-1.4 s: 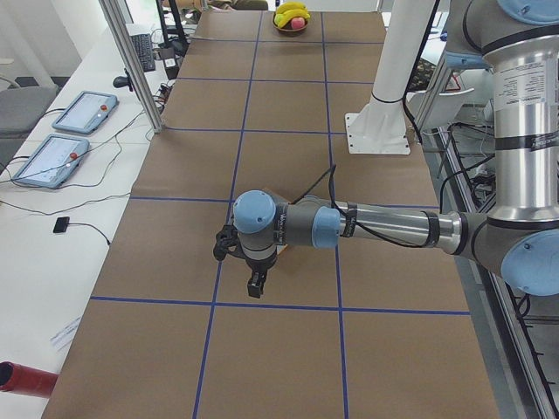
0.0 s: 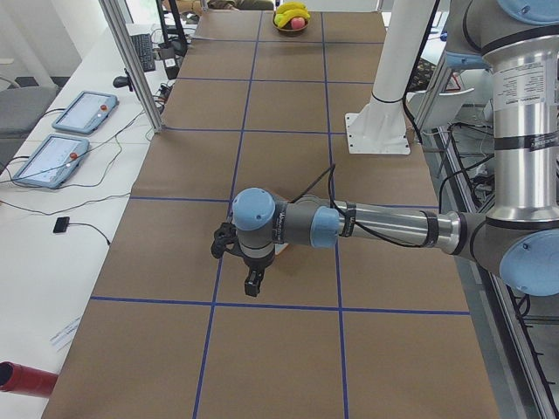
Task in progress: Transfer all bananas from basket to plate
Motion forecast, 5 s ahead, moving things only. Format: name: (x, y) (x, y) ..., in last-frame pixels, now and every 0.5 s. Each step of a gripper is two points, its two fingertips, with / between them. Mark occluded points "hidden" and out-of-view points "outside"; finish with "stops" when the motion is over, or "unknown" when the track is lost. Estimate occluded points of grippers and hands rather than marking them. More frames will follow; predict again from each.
yellow banana: (289, 16) (289, 16) (289, 16) (289, 16) (289, 16) (288, 15) (288, 14) (286, 13) (281, 6) (269, 2) (255, 7)
robot's left gripper: (256, 291)/(266, 261) (257, 291)/(267, 261) (258, 292)/(268, 262) (260, 293)/(270, 264) (262, 295)/(271, 265) (262, 295)/(271, 265) (263, 296)/(272, 266) (267, 299)/(276, 269) (267, 299)/(277, 269) (251, 283)/(262, 254) (209, 241)/(227, 217)
robot's right gripper: (278, 8)/(275, 1) (285, 12)/(280, 6) (293, 18)/(288, 12) (289, 19)/(283, 14) (287, 19)/(281, 14) (292, 20)/(287, 16) (293, 21)/(290, 18) (288, 20)/(285, 17) (283, 13)/(280, 10) (274, 2)/outside (257, 7)/(255, 4)

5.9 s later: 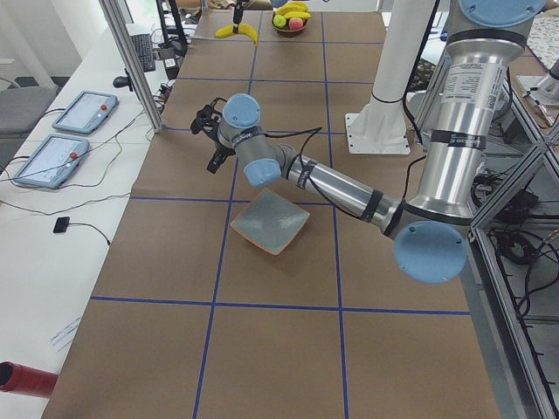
yellow banana: (237, 31) (236, 50) (242, 62) (248, 66) (254, 68) (260, 70) (262, 71) (262, 71) (264, 71) (264, 80) (264, 117)
robot's left gripper: (213, 170)/(229, 149) (235, 117)/(245, 95) (260, 91)/(270, 69) (267, 88)/(278, 66) (273, 85)/(284, 65) (279, 80)/(286, 68) (282, 79)/(288, 68) (283, 81)/(292, 64) (287, 78)/(292, 68) (287, 78)/(292, 68) (287, 96)/(292, 87)
robot's right gripper: (236, 33)/(237, 32) (236, 52)/(239, 51) (243, 65)/(246, 65) (252, 70)/(253, 70) (261, 73)/(262, 73) (265, 73)/(265, 73) (265, 73)/(266, 73) (265, 72)/(266, 72) (266, 70)/(267, 70) (265, 67)/(265, 68) (260, 57)/(260, 59)

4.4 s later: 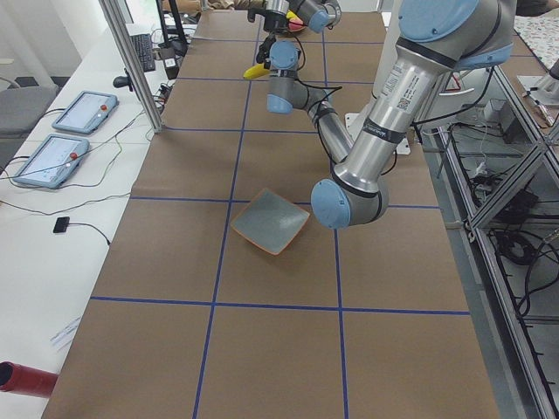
yellow banana: (265, 71) (264, 108) (263, 145) (262, 178) (260, 199) (258, 220) (260, 222) (263, 220) stops
robot's left gripper: (287, 77)/(292, 68) (287, 87)/(292, 78) (284, 135)/(288, 125) (287, 189)/(292, 180) (288, 216)/(294, 207) (281, 232)/(288, 224) (272, 236)/(281, 224) (252, 234)/(268, 214) (243, 227)/(259, 206) stops
robot's right gripper: (266, 69)/(266, 70) (262, 56)/(262, 59) (254, 60)/(254, 58) (254, 53)/(252, 48) (256, 39)/(252, 34) (255, 32)/(251, 27) (257, 30)/(252, 24) (263, 26)/(258, 19) (277, 16)/(271, 9) (278, 6)/outside (279, 8)/(274, 2)

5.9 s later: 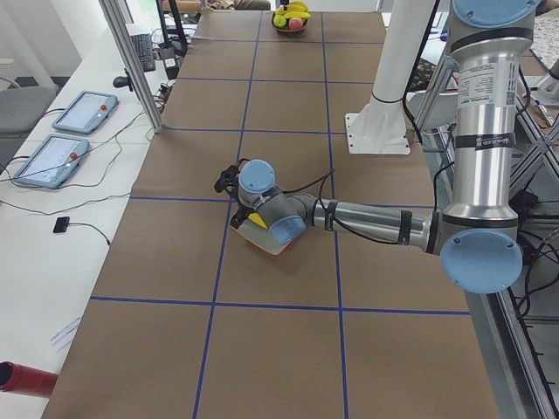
yellow banana: (291, 8) (291, 9) (290, 9) (286, 6) (283, 3) (275, 2) (264, 2) (253, 6) (242, 24) (239, 43) (248, 57)
robot's left gripper: (239, 222)/(256, 202) (239, 222)/(255, 202) (239, 222)/(256, 202) (239, 223)/(256, 203) (240, 225)/(257, 204) (241, 225)/(257, 205) (238, 217)/(254, 197) (230, 189)/(244, 168) (230, 163)/(241, 141) (233, 136)/(242, 113) (245, 109)/(252, 84)
robot's right gripper: (286, 13)/(283, 8) (288, 13)/(285, 8) (287, 15)/(285, 12) (284, 13)/(282, 10) (279, 8)/(277, 5) outside outside (248, 3)/(248, 0) (236, 23)/(237, 21) (232, 41)/(235, 40) (235, 55)/(239, 55)

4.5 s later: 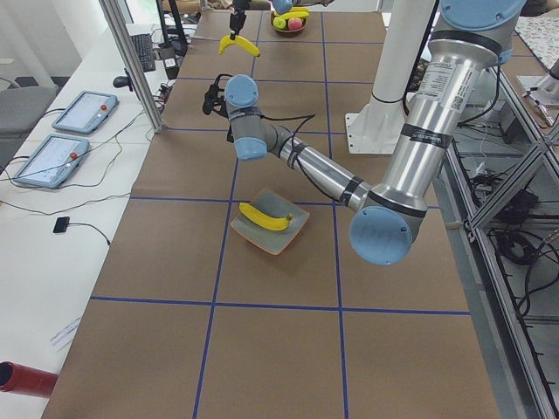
yellow banana: (239, 44) (249, 57) (258, 71) (263, 73) (267, 73) (271, 72) (273, 72) (271, 90) (266, 115) (260, 141) (254, 175)
robot's left gripper: (233, 136)/(242, 112) (245, 108)/(252, 84) (254, 92)/(260, 67) (263, 87)/(270, 63) (280, 85)/(288, 61) (286, 83)/(294, 60) (289, 77)/(293, 64) (289, 77)/(293, 68) (286, 100)/(289, 91) (280, 147)/(283, 138) (276, 189)/(281, 181)
robot's right gripper: (232, 41)/(235, 40) (235, 55)/(239, 55) (247, 64)/(250, 65) (261, 67)/(263, 68) (263, 66)/(264, 68) (264, 64)/(265, 67) (264, 64)/(265, 66) (261, 56)/(262, 61) (251, 51)/(253, 55) (242, 53)/(245, 50) (242, 47)/(243, 39)

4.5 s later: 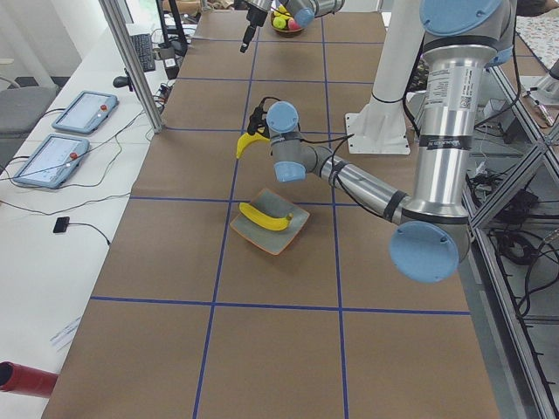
yellow banana: (260, 141) (254, 176) (247, 210) (244, 220) (249, 222) (261, 222) stops
robot's left gripper: (280, 148)/(283, 139) (276, 190)/(281, 182) (266, 227)/(272, 220) (259, 239)/(266, 232) (264, 237)/(270, 231) (268, 237)/(281, 225) (268, 230)/(286, 214) (264, 220)/(282, 202) (263, 218)/(280, 201) stops
robot's right gripper: (242, 53)/(245, 50) (243, 46)/(243, 39) (244, 36)/(242, 28) (246, 30)/(242, 23) (247, 29)/(243, 21) (247, 29)/(243, 21) (247, 28)/(244, 21) (251, 21)/(248, 14) (265, 10)/(260, 3) (279, 4)/outside (285, 6)/outside

